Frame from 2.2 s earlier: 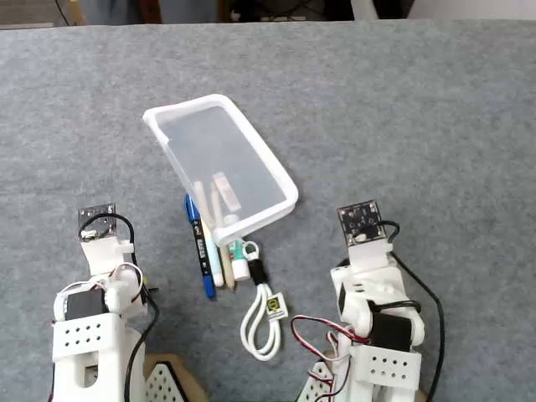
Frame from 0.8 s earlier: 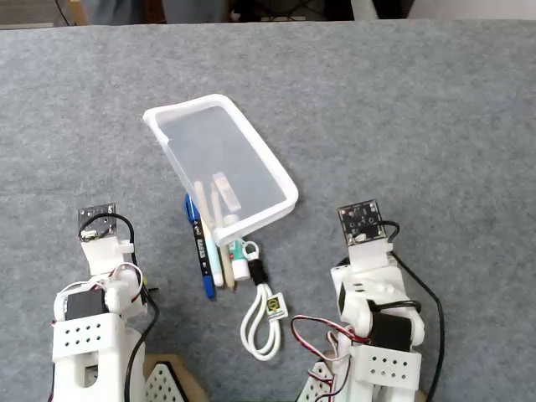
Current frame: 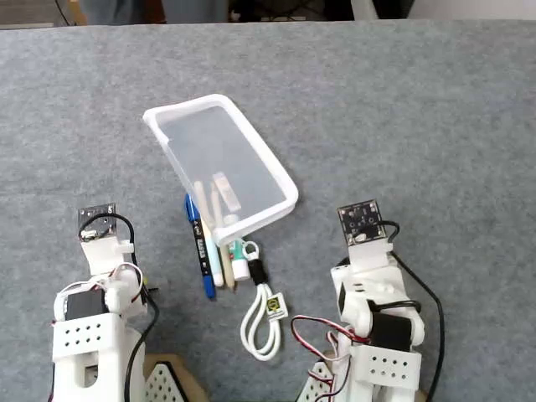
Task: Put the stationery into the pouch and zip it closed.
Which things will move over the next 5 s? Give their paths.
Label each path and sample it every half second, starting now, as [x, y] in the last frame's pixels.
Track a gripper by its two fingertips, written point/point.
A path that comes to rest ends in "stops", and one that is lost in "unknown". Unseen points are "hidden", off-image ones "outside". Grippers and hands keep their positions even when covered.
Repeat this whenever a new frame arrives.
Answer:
translucent zip pouch with white cord: [221, 168] [221, 168] [221, 168] [221, 168] [221, 167] [221, 165] [219, 165] [212, 171] [205, 176] [202, 179] [201, 180]
left gripper: [144, 281]/[134, 283] [144, 281]/[134, 283] [140, 277]/[130, 279] [138, 273]/[128, 276] [137, 273]/[127, 276] [137, 273]/[127, 276] [139, 271]/[126, 274] [147, 261]/[121, 263] [156, 250]/[115, 252] [168, 242]/[116, 243] [182, 236]/[120, 235]
right gripper: [345, 270]/[352, 265] [345, 264]/[352, 259] [331, 249]/[340, 244] [283, 241]/[298, 231] [239, 258]/[261, 241] [244, 269]/[266, 254] [245, 275]/[266, 262] [229, 262]/[245, 250] [212, 248]/[224, 237] [206, 241]/[216, 230] [205, 238]/[215, 227]

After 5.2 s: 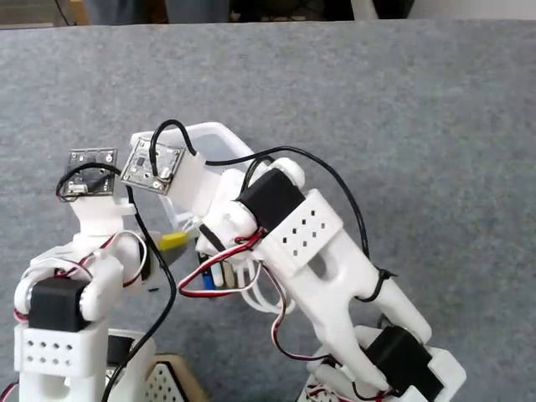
translucent zip pouch with white cord: [201, 180] [199, 178] [202, 155] [194, 167] [186, 179] [179, 190] [171, 195] [166, 197] [165, 195] [148, 202] [151, 213]
left gripper: [188, 234]/[121, 232] [193, 226]/[130, 225] [161, 214]/[144, 216] [148, 209]/[134, 211] [135, 204]/[124, 206] [123, 202]/[114, 206] [106, 203]/[98, 209] [92, 203]/[85, 209] [88, 200]/[80, 205] [80, 199]/[74, 202] [74, 201]/[67, 205]
right gripper: [204, 236]/[214, 225] [204, 234]/[214, 224] [198, 235]/[208, 224] [212, 248]/[221, 238] [226, 261]/[234, 251] [244, 265]/[258, 244] [235, 260]/[264, 208] [187, 249]/[228, 187] [165, 246]/[213, 190] [157, 258]/[211, 204] [144, 265]/[205, 217]

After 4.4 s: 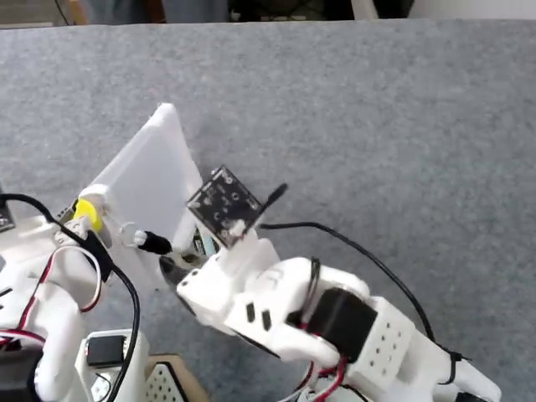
translucent zip pouch with white cord: [146, 199] [155, 211] [136, 219] [137, 212] [139, 206] [144, 189] [144, 189] [144, 189] [144, 188] [143, 184] [143, 181]
left gripper: [80, 199]/[74, 202] [80, 199]/[73, 202] [53, 210]/[44, 215] [71, 241]/[63, 245] [90, 271]/[82, 276] [138, 246]/[128, 250] [57, 240]/[46, 244] [25, 272]/[20, 277] [0, 297]/[0, 304] stops
right gripper: [161, 257]/[212, 201] [141, 262]/[205, 214] [159, 279]/[204, 229] [174, 261]/[211, 223] [188, 244]/[217, 217] [211, 221]/[238, 215] [188, 274]/[209, 247] [168, 286]/[190, 261] [151, 296]/[173, 273] [153, 291]/[173, 268] [170, 267]/[188, 247]

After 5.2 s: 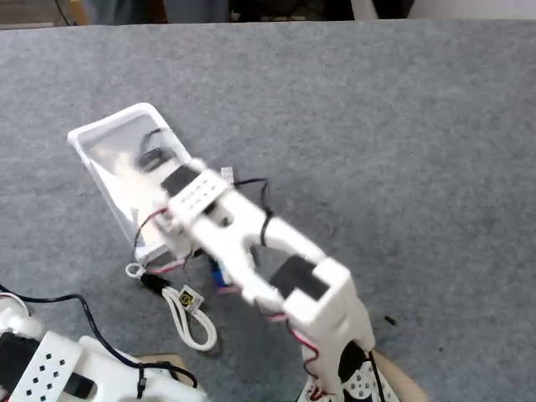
translucent zip pouch with white cord: [143, 180] [143, 180] [143, 180] [143, 179] [143, 179] [143, 177] [144, 173] [145, 168] [145, 165] [145, 167] [143, 172]
pastel blue and cream pen: [215, 233] [215, 233] [215, 233] [216, 233] [218, 232] [221, 231] [231, 226] [241, 220] [247, 217] hidden hidden
tan pencil: hidden [224, 236] [225, 236] [226, 236] [228, 236] [231, 234] [241, 227] [252, 221] [258, 217] hidden hidden
green and white glue stick: hidden [240, 242] [241, 241] [242, 241] [242, 241] [245, 239] [259, 231] [274, 222] [282, 217] hidden hidden
left gripper: [0, 297]/[0, 304] outside outside outside outside outside outside outside [79, 257]/[38, 264] [125, 232]/[59, 245] [160, 231]/[90, 234]
right gripper: [178, 258]/[193, 239] [148, 291]/[167, 271] [151, 293]/[169, 274] [157, 286]/[172, 271] [163, 279]/[176, 267] [170, 271]/[180, 262] [180, 259]/[190, 249] [189, 246]/[199, 236] [195, 233]/[204, 223] [193, 220]/[203, 210] [186, 220]/[196, 210]

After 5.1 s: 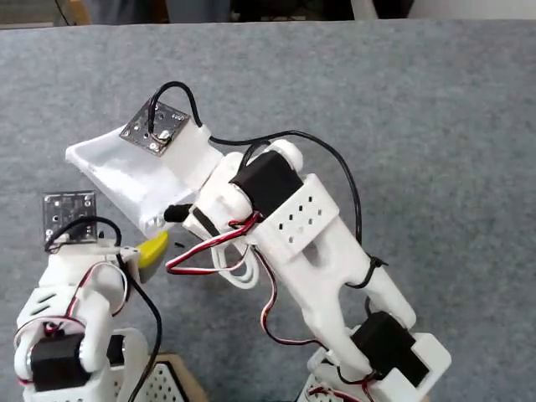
translucent zip pouch with white cord: [143, 173] [143, 173] [143, 171] [143, 167] [156, 168] [158, 176] [157, 181] [157, 182] [153, 185] [152, 191] [152, 195]
left gripper: [167, 231]/[96, 232] [151, 226]/[82, 230] [152, 221]/[84, 225] [152, 215]/[86, 223] [116, 217]/[106, 219] [108, 216]/[100, 219] [100, 216]/[92, 219] [99, 216]/[91, 219] [96, 211]/[88, 214] [94, 212]/[86, 214] [94, 216]/[85, 219]
right gripper: [185, 220]/[194, 209] [185, 220]/[194, 209] [185, 220]/[194, 209] [185, 220]/[194, 209] [183, 224]/[192, 213] [194, 223]/[204, 212] [232, 207]/[243, 196] [235, 226]/[248, 213] [214, 261]/[248, 189] [195, 262]/[232, 174] [181, 253]/[207, 174]

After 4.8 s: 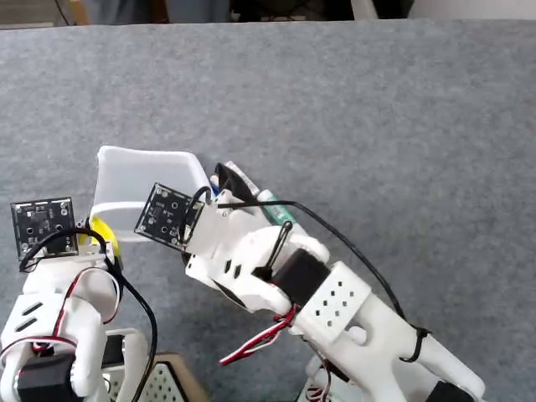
translucent zip pouch with white cord: [152, 195] [152, 195] [141, 194] [144, 205] [148, 216] [151, 225] [151, 226] [141, 235] [144, 235] [129, 235] [116, 226]
left gripper: [94, 216]/[85, 219] [94, 216]/[85, 219] [86, 216]/[79, 219] [87, 220]/[78, 221] [88, 223]/[78, 224] [89, 227]/[77, 227] [90, 230]/[79, 233] [85, 243]/[73, 242] [80, 252]/[69, 255] [65, 259]/[55, 265] [55, 251]/[45, 258]
right gripper: [183, 255]/[218, 164] [177, 250]/[191, 188] [176, 243]/[183, 205] [178, 245]/[186, 209] [181, 248]/[189, 214] [184, 253]/[192, 213] [193, 271]/[197, 193] [228, 281]/[245, 174] [256, 234]/[271, 195] [266, 218]/[283, 203] [269, 215]/[288, 200]

